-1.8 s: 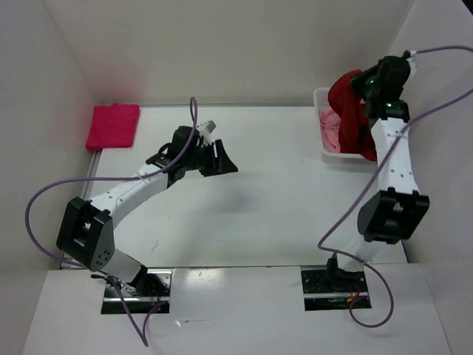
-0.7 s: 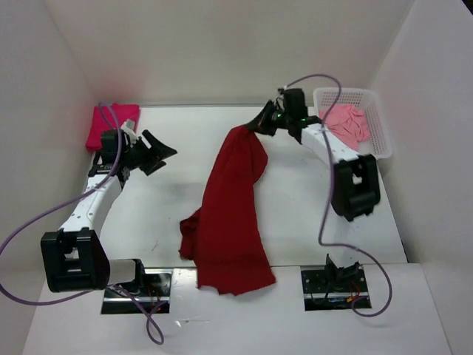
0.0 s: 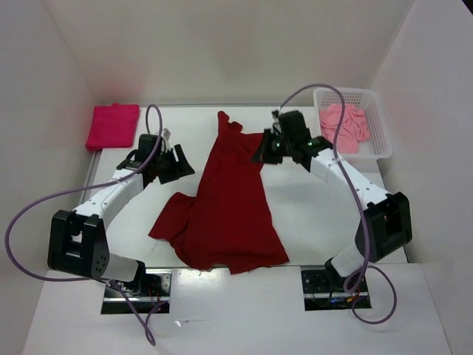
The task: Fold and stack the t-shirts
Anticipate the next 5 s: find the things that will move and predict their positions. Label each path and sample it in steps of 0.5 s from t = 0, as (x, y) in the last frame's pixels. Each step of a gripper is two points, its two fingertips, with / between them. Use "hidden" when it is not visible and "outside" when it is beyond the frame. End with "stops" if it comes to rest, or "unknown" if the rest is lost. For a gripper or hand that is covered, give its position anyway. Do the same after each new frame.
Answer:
dark red t-shirt: (225, 207) (225, 207) (225, 207) (225, 207) (210, 193) (186, 175) (206, 215) (214, 231) (222, 227) stops
robot's left gripper: (179, 177)/(193, 172) (162, 157)/(171, 147) (133, 144)/(138, 131) (125, 140)/(129, 126) (125, 140)/(129, 126) (125, 141)/(129, 127) (150, 160)/(159, 147) (185, 198)/(198, 194) (202, 218)/(213, 219) (209, 221)/(219, 223) (211, 218)/(216, 219)
robot's right gripper: (250, 160)/(250, 160) (192, 225)/(204, 219) (162, 233)/(177, 220) (164, 239)/(175, 227) (173, 215)/(173, 215) (266, 57)/(266, 57) (290, 168)/(290, 168) (300, 157)/(300, 157) (308, 154)/(308, 154) stops

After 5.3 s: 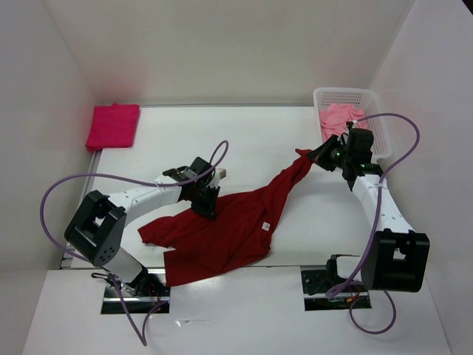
dark red t-shirt: (223, 227) (223, 227) (222, 226) (221, 207) (219, 188) (217, 171) stops
robot's left gripper: (215, 219)/(215, 219) (215, 213)/(215, 213) (192, 113)/(192, 113) (194, 199)/(213, 200) (207, 201)/(207, 201) (194, 140)/(194, 140) (180, 146)/(193, 141) (189, 196)/(205, 190) (200, 185)/(202, 185) (194, 187)/(203, 183) (194, 194)/(201, 191)
robot's right gripper: (307, 155)/(307, 155) (307, 155)/(307, 155) (306, 156)/(306, 156) (302, 158)/(302, 158) (296, 147)/(296, 147) (273, 116)/(283, 122) (255, 186)/(265, 191) (245, 191)/(253, 195) (251, 190)/(251, 190) (254, 187)/(254, 187) (254, 187)/(254, 187)

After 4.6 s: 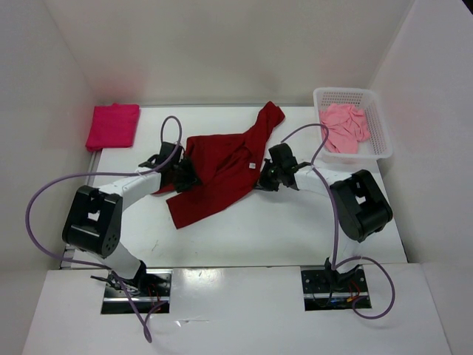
dark red t-shirt: (217, 171) (218, 171) (220, 171) (222, 164) (223, 166) (223, 166) (223, 166) (223, 166) (228, 166) (232, 167) (234, 169)
robot's left gripper: (193, 188)/(202, 183) (196, 192)/(200, 190) (197, 174)/(197, 174) (163, 110)/(170, 104) (153, 163)/(167, 154) (167, 187)/(175, 182) (170, 177)/(174, 175) (165, 183)/(174, 179) (180, 172)/(180, 172) (160, 162)/(160, 162) (142, 177)/(148, 172)
robot's right gripper: (254, 186)/(254, 186) (254, 187)/(254, 187) (261, 193)/(261, 193) (288, 171)/(288, 171) (279, 182)/(279, 182) (270, 202)/(280, 208) (267, 202)/(275, 208) (268, 203)/(275, 207) (271, 205)/(271, 205) (287, 193)/(287, 193) (288, 195)/(288, 195)

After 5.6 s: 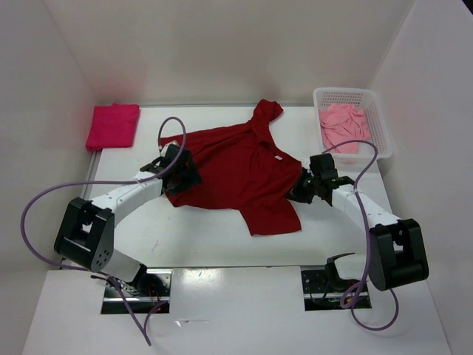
robot's left gripper: (183, 189)/(199, 182) (180, 186)/(194, 179) (181, 187)/(188, 183) (182, 182)/(184, 181) (164, 169)/(164, 169) (142, 198)/(155, 190) (151, 192)/(165, 183) (166, 171)/(166, 171) (157, 157)/(169, 150) (139, 170)/(139, 170) (150, 178)/(150, 177)
robot's right gripper: (285, 196)/(285, 196) (284, 195)/(284, 195) (284, 195)/(284, 195) (283, 194)/(283, 194) (285, 193)/(285, 193) (293, 194)/(294, 195) (293, 184)/(293, 184) (283, 178)/(289, 183) (290, 172)/(290, 172) (289, 157)/(292, 159) (263, 183)/(263, 183)

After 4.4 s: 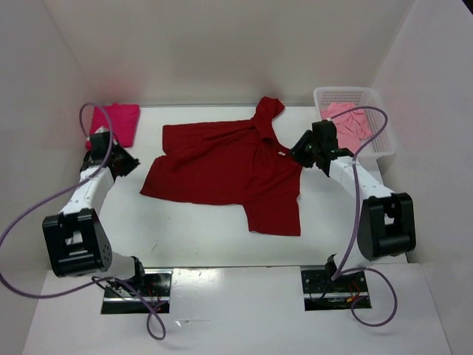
dark red t-shirt: (231, 166) (231, 166) (231, 166) (231, 166) (231, 166) (231, 166) (231, 166) (229, 165) (227, 164) (226, 163) (224, 158)
robot's left gripper: (138, 164)/(139, 163) (147, 179)/(148, 178) (187, 210)/(187, 210) (190, 198)/(190, 198) (153, 191)/(162, 175) (140, 196)/(143, 188) (142, 191)/(142, 191) (134, 174)/(134, 174) (132, 167)/(132, 167) stops
robot's right gripper: (288, 154)/(293, 158) (270, 180)/(270, 180) (249, 194)/(251, 196) (230, 184)/(231, 184) (252, 175)/(252, 175) (264, 185)/(265, 185) (268, 189)/(269, 189) (288, 214)/(293, 219) (277, 237)/(284, 242) (275, 238)/(276, 239) (278, 233)/(284, 238)

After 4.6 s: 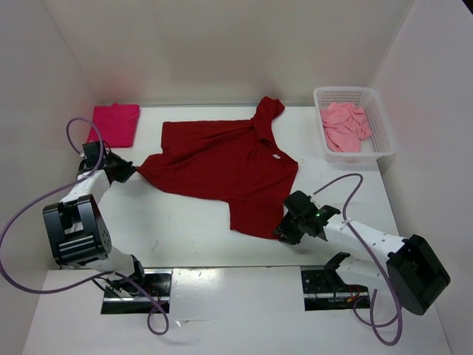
dark red t-shirt: (226, 163) (224, 157) (222, 150) (221, 143) (234, 143) (237, 127) (226, 87) (240, 111) (232, 152) (230, 160) (229, 160)
robot's left gripper: (136, 168)/(136, 168) (135, 169)/(135, 169) (138, 171)/(138, 171) (129, 117)/(129, 117) (85, 55)/(85, 55) (133, 100)/(133, 100) (113, 49)/(113, 49) (131, 117)/(131, 117) (141, 181)/(141, 181) (137, 189)/(137, 189) (141, 182)/(141, 182)
robot's right gripper: (274, 233)/(279, 238) (280, 235)/(285, 240) (277, 233)/(277, 233) (306, 111)/(306, 111) (388, 39)/(388, 39) (299, 62)/(299, 62) (326, 7)/(326, 7) (307, 127)/(307, 127) (302, 193)/(302, 193) (308, 210)/(308, 210) (298, 176)/(298, 176)

